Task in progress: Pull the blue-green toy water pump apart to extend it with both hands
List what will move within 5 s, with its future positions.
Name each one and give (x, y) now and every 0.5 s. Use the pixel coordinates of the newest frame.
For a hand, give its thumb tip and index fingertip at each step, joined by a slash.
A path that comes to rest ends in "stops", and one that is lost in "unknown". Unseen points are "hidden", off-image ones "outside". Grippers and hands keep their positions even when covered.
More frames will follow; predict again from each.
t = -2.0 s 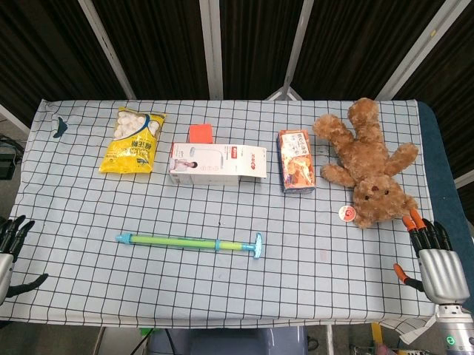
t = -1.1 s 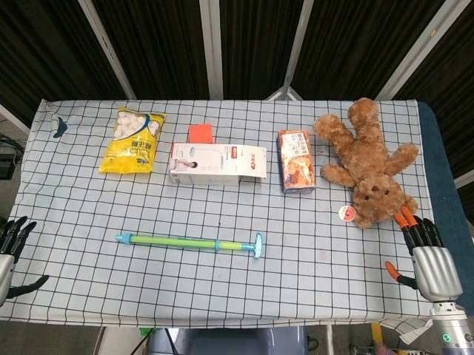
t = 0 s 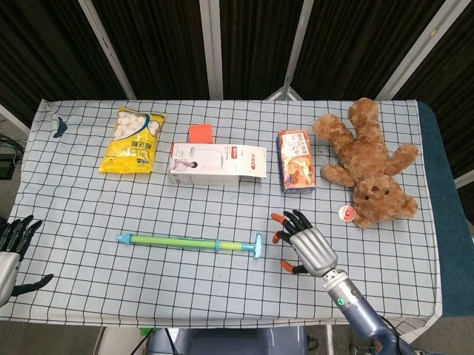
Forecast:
blue-green toy water pump: (190, 243) (190, 243) (190, 243) (190, 243) (190, 243) (190, 243) (190, 244) (205, 238) (221, 231) (230, 229) (231, 228)
left robot hand: (53, 275)/(41, 221) (55, 275)/(44, 221) (55, 275)/(44, 221) (55, 275)/(44, 220) (56, 275)/(44, 220) (56, 275)/(44, 220) (56, 274)/(44, 220) (67, 270)/(59, 216) (93, 257)/(93, 211) (122, 239)/(127, 203) (151, 232)/(158, 207)
right robot hand: (281, 262)/(274, 242) (256, 259)/(249, 240) (244, 255)/(239, 239) (246, 254)/(242, 239) (247, 254)/(244, 241) (247, 255)/(245, 243) (247, 257)/(248, 247) (263, 248)/(264, 239) (278, 244)/(279, 235) (285, 242)/(287, 233) (286, 242)/(288, 233)

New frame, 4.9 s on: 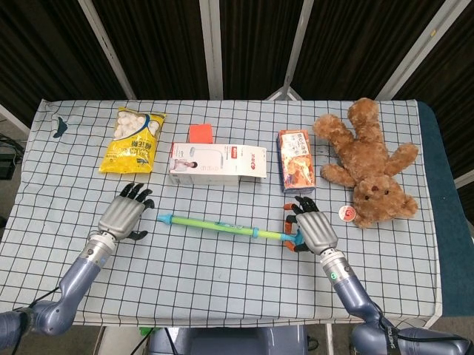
left robot hand: (147, 232)/(153, 206) (170, 231)/(176, 211) (176, 230)/(179, 214) (174, 229)/(176, 217) (173, 230)/(175, 220) (168, 236)/(169, 224) (152, 237)/(153, 225) (140, 234)/(140, 222) (134, 232)/(135, 220) stops
right robot hand: (286, 242)/(287, 233) (288, 241)/(290, 232) (289, 240)/(290, 231) (289, 240)/(290, 231) (290, 239)/(292, 231) (293, 239)/(296, 231) (302, 240)/(304, 231) (315, 237)/(317, 228) (324, 236)/(326, 227) (329, 233)/(331, 225) (336, 231)/(338, 222)

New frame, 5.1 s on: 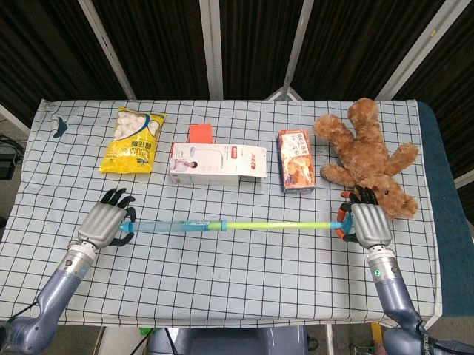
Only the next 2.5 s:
left robot hand: (132, 233)/(133, 221) (131, 234)/(132, 222) (131, 239)/(134, 221) (129, 246)/(135, 216) (112, 255)/(114, 212) (90, 262)/(86, 209)
right robot hand: (337, 230)/(339, 221) (343, 229)/(346, 220) (347, 228)/(349, 215) (352, 227)/(355, 197) (359, 234)/(364, 188) (363, 243)/(367, 196)

